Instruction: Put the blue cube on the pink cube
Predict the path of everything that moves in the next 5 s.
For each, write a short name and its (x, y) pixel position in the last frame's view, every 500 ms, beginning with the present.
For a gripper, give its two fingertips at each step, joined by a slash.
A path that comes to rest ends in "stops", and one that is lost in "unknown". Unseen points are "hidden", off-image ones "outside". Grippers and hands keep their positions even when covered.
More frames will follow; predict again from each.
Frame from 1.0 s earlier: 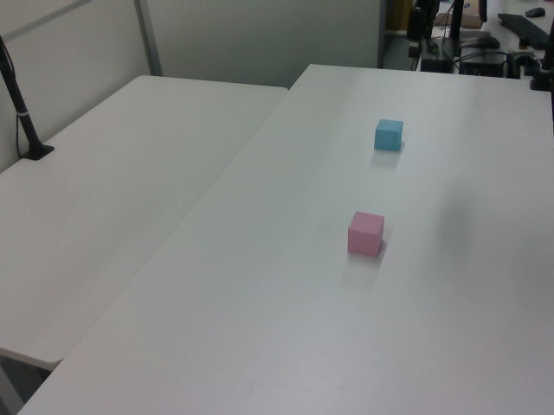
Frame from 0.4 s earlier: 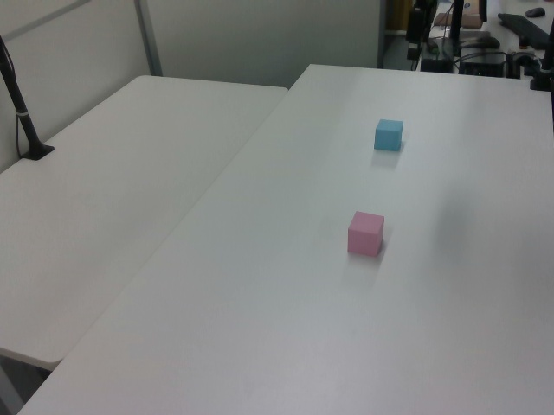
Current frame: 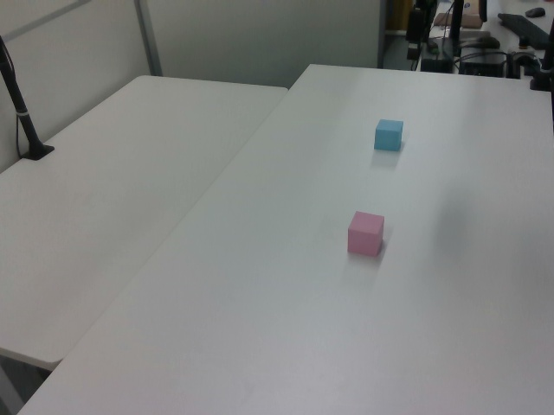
blue cube: (389, 135) (389, 135) (389, 135) (389, 135) (389, 135) (389, 135) (389, 135) (386, 126) (383, 113) (369, 160) (363, 203)
black robot gripper: (413, 58)/(424, 41) (413, 58)/(424, 41) (428, 49)/(432, 35) (415, 76)/(420, 59) (395, 109)/(406, 91) (384, 129)/(397, 111) (384, 137)/(394, 122) (384, 128)/(391, 115) (381, 114)/(388, 99) (367, 162)/(375, 145) (359, 204)/(368, 186)

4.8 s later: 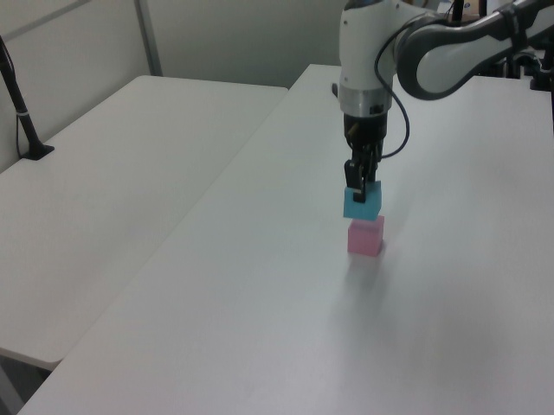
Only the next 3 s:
blue cube: (363, 200) (363, 208) stops
black robot gripper: (359, 201)/(368, 183) (359, 208)/(369, 191) (357, 212)/(368, 192) (355, 212)/(369, 190) (355, 186)/(376, 160) (388, 107)/(409, 85) (417, 52)/(435, 36)

